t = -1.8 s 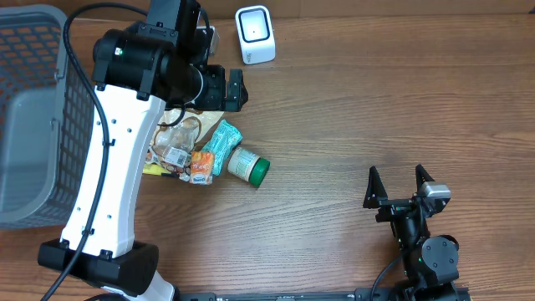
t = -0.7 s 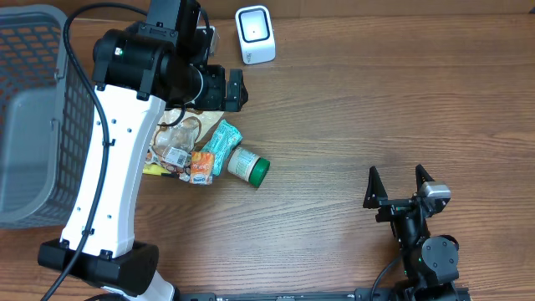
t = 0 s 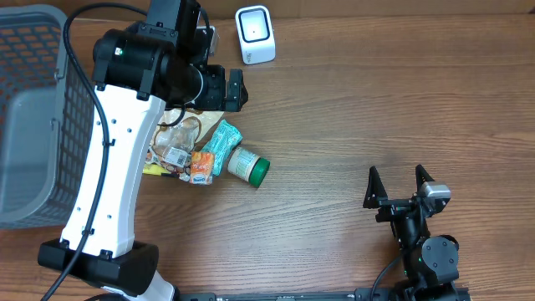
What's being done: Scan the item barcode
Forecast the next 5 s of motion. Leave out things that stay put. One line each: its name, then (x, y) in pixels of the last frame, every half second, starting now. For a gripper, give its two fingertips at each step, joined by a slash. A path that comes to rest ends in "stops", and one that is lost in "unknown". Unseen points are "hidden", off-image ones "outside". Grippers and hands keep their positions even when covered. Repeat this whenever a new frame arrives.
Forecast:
left gripper: (247, 96)/(199, 93) (214, 95)/(166, 95) (181, 94)/(133, 98) (147, 94)/(100, 100) (131, 95)/(85, 103) (122, 95)/(76, 105) (103, 95)/(51, 111) (81, 89)/(27, 102) (69, 82)/(14, 92) stops

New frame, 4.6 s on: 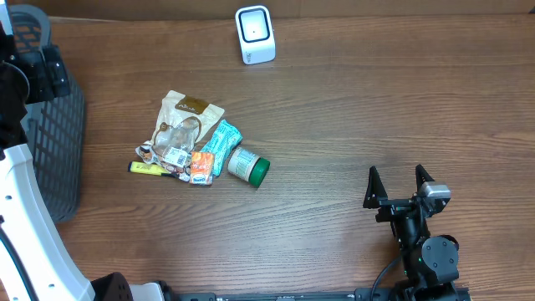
right gripper: (373, 166)/(419, 165) (373, 166)/(419, 165) (373, 166)/(419, 165) (373, 166)/(419, 165) (373, 166)/(419, 165) (374, 166)/(420, 164) (371, 166)/(416, 162) (358, 170)/(404, 156) (349, 163)/(395, 147) (309, 149)/(343, 135) (247, 166)/(273, 147)

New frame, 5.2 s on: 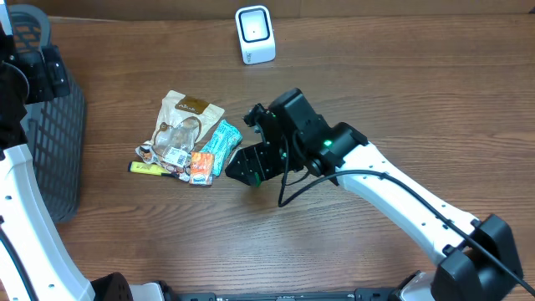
white jar with green lid: (248, 166) (248, 166) (248, 166) (248, 167) (247, 169) (247, 169) (248, 167) (249, 163) (251, 159) (271, 149) (276, 150)
right gripper: (226, 171)/(249, 150) (235, 174)/(253, 155) (242, 173)/(257, 156) (243, 175)/(258, 158) (241, 178)/(257, 162) (240, 172)/(258, 163) (240, 164)/(259, 162) (241, 162)/(260, 158) (242, 160)/(262, 154) (257, 147)/(278, 141) (258, 135)/(281, 131)

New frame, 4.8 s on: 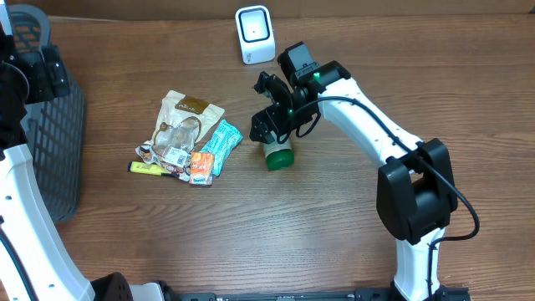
white jar with green lid: (278, 150) (273, 150) (268, 152) (270, 152) (274, 151) (281, 149) (285, 145) (311, 136) (317, 134) stops
right gripper: (252, 138)/(276, 135) (271, 130)/(291, 125) (262, 145)/(284, 137) (254, 158)/(280, 144) (260, 157)/(283, 144) (269, 148)/(291, 141) (278, 140)/(297, 138) (298, 133)/(323, 131) (303, 133)/(329, 131) stops

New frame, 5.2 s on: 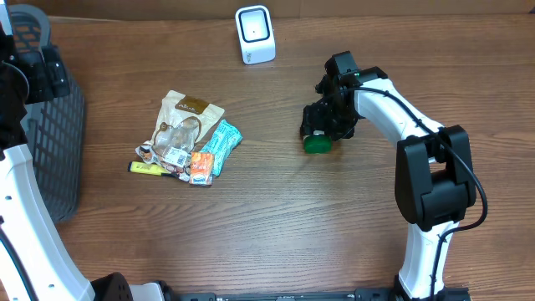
white jar with green lid: (317, 134) (315, 145) (283, 133) (283, 122) (288, 106) (315, 81) (335, 70) (312, 79) (278, 53) (262, 46) (253, 38)
right gripper: (303, 134)/(330, 133) (299, 144)/(329, 143) (270, 127)/(293, 135) (272, 111)/(293, 130) (278, 91)/(298, 116) (306, 67)/(324, 93) (325, 59)/(341, 81) (296, 75)/(316, 83) (260, 57)/(288, 57) (251, 48)/(274, 47) (241, 37)/(265, 37)

